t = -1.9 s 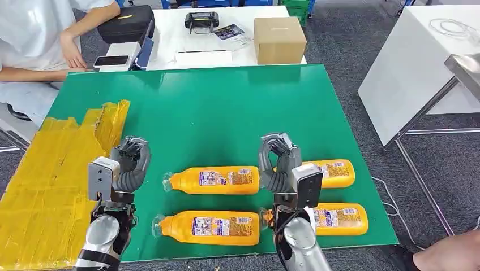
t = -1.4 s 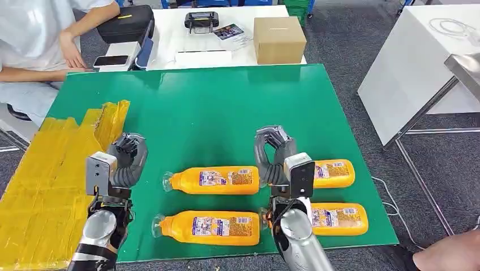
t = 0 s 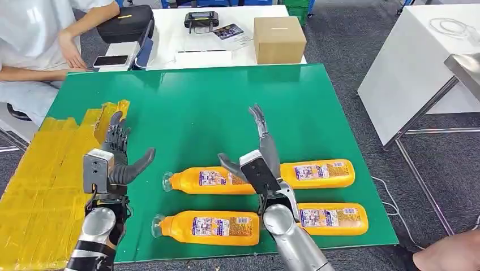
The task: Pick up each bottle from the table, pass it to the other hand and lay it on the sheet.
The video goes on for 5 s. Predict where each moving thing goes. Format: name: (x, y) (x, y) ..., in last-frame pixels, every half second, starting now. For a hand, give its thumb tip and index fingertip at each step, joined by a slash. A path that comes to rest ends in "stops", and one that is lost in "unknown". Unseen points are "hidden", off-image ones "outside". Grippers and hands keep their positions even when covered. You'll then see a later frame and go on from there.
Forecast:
orange juice bottle: (215, 180) (215, 180) (215, 180) (215, 179) (215, 178) (215, 176) (215, 174) (215, 174) (215, 174) (217, 173) (216, 166)
left robot hand: (153, 150)/(128, 130) (155, 149)/(130, 128) (156, 147)/(131, 127) (157, 145)/(132, 126) (157, 144)/(133, 124) (159, 143)/(134, 124) (160, 142)/(136, 124) (162, 142)/(138, 124) (162, 142)/(139, 124) (163, 141)/(140, 124) (165, 144)/(143, 126)
right robot hand: (221, 156)/(251, 110) (216, 167)/(229, 121) (213, 178)/(212, 132) (215, 182)/(212, 139) (217, 187)/(212, 147) (219, 189)/(214, 152) (222, 189)/(217, 156) (223, 189)/(219, 157) (224, 189)/(219, 159) (229, 188)/(222, 159) (228, 183)/(224, 153)
human hand on the left: (83, 70)/(89, 73) (82, 70)/(88, 73) (80, 71)/(86, 75) (75, 77)/(79, 81) (70, 82)/(72, 87) (68, 83)/(70, 88) (68, 81)/(71, 86) (68, 81)/(72, 86) (68, 79)/(72, 85) (67, 72)/(69, 77) (55, 57)/(57, 63)

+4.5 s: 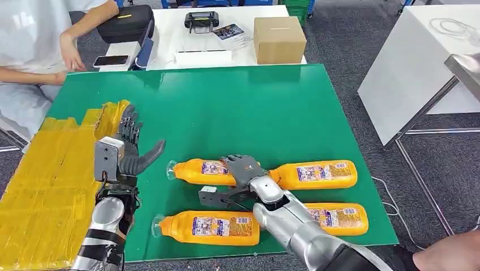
orange juice bottle: (217, 173) (216, 166) (213, 148) (222, 135) (216, 135) (199, 142) (180, 150) (165, 156) stops
left robot hand: (163, 141)/(140, 124) (165, 144)/(143, 126) (164, 150)/(142, 131) (177, 158)/(156, 134) (188, 165)/(172, 137) (188, 166)/(178, 137) (186, 166)/(180, 137) (184, 166)/(182, 137) (183, 164)/(184, 139) stops
right robot hand: (229, 188)/(222, 159) (228, 183)/(224, 153) (227, 172)/(231, 138) (231, 164)/(243, 129) (225, 164)/(237, 129) (211, 171)/(221, 134) (197, 179)/(204, 140) (184, 185)/(190, 145) (183, 184)/(190, 145) (183, 186)/(190, 146) (186, 193)/(194, 149)
human hand on the left: (67, 72)/(69, 77) (55, 57)/(57, 63) (66, 80)/(71, 88) (69, 83)/(74, 93) stops

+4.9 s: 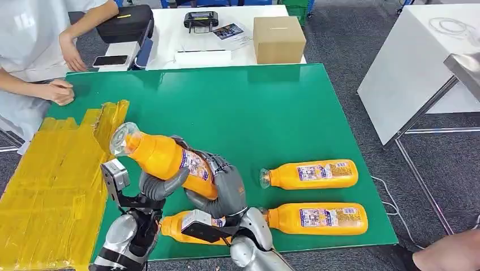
orange juice bottle: (168, 161) (159, 146) (146, 142) (132, 142) (114, 142) (96, 145) (90, 154) (85, 162) (81, 168) stops
left robot hand: (187, 169)/(185, 144) (181, 150)/(174, 133) (164, 154)/(157, 124) (148, 159)/(145, 123) (127, 158)/(132, 124) (111, 160)/(117, 128) (105, 169)/(112, 136) (100, 178)/(107, 145) (97, 184)/(104, 152) (97, 186)/(107, 149) (94, 186)/(104, 147)
right robot hand: (187, 192)/(192, 151) (182, 196)/(203, 141) (194, 197)/(230, 136) (204, 197)/(251, 132) (209, 196)/(255, 130) (209, 193)/(254, 127) (209, 193)/(255, 128) (210, 193)/(255, 129) (211, 192)/(256, 129) (213, 190)/(259, 127) (215, 188)/(261, 127)
human hand on the left: (71, 85)/(73, 94) (71, 85)/(73, 94) (71, 85)/(73, 94) (71, 85)/(73, 94) (71, 85)/(73, 94) (71, 85)/(73, 94) (71, 85)/(73, 94) (71, 85)/(73, 94) (71, 85)/(73, 94) (74, 80)/(78, 87) (65, 60)/(72, 73)

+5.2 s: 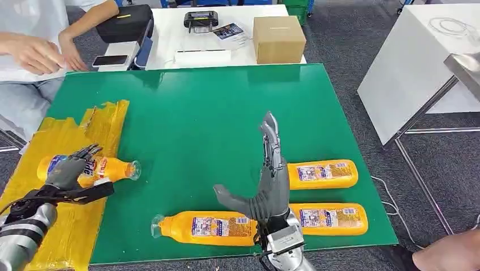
left robot hand: (93, 186)/(101, 147) (98, 181)/(86, 144) (102, 176)/(71, 141) (132, 175)/(109, 142) (141, 170)/(124, 140) (143, 169)/(133, 140) (141, 174)/(131, 143) (139, 179)/(128, 146) (139, 175)/(129, 142) (140, 169)/(131, 136) (140, 163)/(133, 131)
right robot hand: (216, 187)/(261, 127) (216, 188)/(260, 127) (215, 189)/(259, 127) (220, 195)/(261, 136) (225, 195)/(267, 138) (229, 199)/(264, 144) (225, 217)/(244, 160) (222, 234)/(224, 176) (222, 235)/(214, 182) (222, 233)/(208, 185) (223, 231)/(202, 187)
human hand on the left: (58, 48)/(65, 66) (49, 34)/(58, 49) (41, 21)/(50, 31) (57, 38)/(64, 48) (68, 55)/(77, 66) (68, 61)/(76, 69) (69, 62)/(78, 70) stops
human hand on the right: (79, 55)/(87, 69) (79, 55)/(87, 69) (79, 55)/(86, 69) (78, 55)/(84, 69) (73, 54)/(74, 68) (70, 54)/(66, 66) (73, 54)/(72, 67) (76, 54)/(78, 68) stops

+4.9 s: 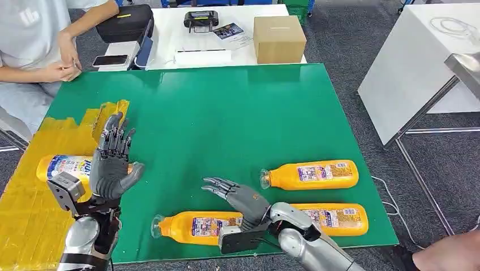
orange juice bottle: (210, 228) (210, 228) (210, 228) (210, 228) (210, 228) (210, 228) (210, 228) (210, 226) (211, 219) (211, 209) (213, 190)
left robot hand: (140, 164)/(133, 132) (140, 161)/(132, 128) (140, 158)/(132, 124) (141, 151)/(134, 119) (143, 144)/(135, 114) (143, 138)/(136, 109) (143, 135)/(137, 107) (143, 135)/(136, 108) (142, 137)/(136, 109) (143, 138)/(136, 110) (145, 138)/(139, 112)
right robot hand: (223, 231)/(203, 187) (224, 229)/(200, 185) (225, 226)/(197, 182) (218, 231)/(187, 188) (210, 235)/(177, 194) (207, 236)/(174, 199) (208, 236)/(177, 202) (206, 237)/(176, 204) (203, 237)/(173, 201) (206, 228)/(175, 197) (205, 209)/(179, 177)
human hand on the left: (70, 64)/(80, 71) (70, 64)/(80, 71) (70, 64)/(80, 71) (74, 61)/(83, 69) (79, 58)/(86, 67) (80, 58)/(86, 67) (78, 59)/(85, 69) (84, 59)/(94, 67) (96, 58)/(112, 63) (101, 52)/(111, 63) (102, 55)/(110, 65)

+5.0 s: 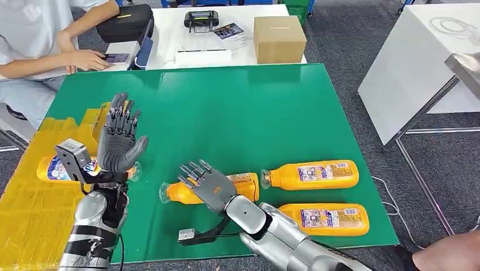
orange juice bottle: (213, 190) (215, 182) (216, 184) (216, 186) (217, 181) (218, 177) (225, 169) (237, 154) (249, 139) (239, 139) (215, 148)
left robot hand: (145, 138)/(139, 112) (143, 141)/(137, 115) (143, 140)/(137, 114) (144, 139)/(138, 113) (147, 137)/(141, 112) (149, 135)/(143, 110) (150, 138)/(144, 113) (153, 143)/(147, 118) (156, 149)/(149, 123) (163, 157)/(157, 127) (174, 166)/(169, 129)
right robot hand: (205, 209)/(179, 177) (217, 201)/(196, 165) (223, 199)/(206, 162) (229, 197)/(217, 159) (235, 192)/(225, 159) (239, 189)/(229, 159) (241, 183)/(237, 152) (245, 173)/(252, 140) (249, 163)/(266, 128) (238, 166)/(257, 129) (216, 178)/(230, 138)
human hand on the left: (102, 55)/(110, 65) (102, 57)/(113, 60) (100, 56)/(112, 59) (99, 55)/(110, 58) (98, 56)/(107, 61) (98, 56)/(106, 64) (98, 56)/(106, 64) (96, 55)/(103, 62) (95, 54)/(100, 61) (92, 54)/(97, 61) (87, 54)/(94, 61)

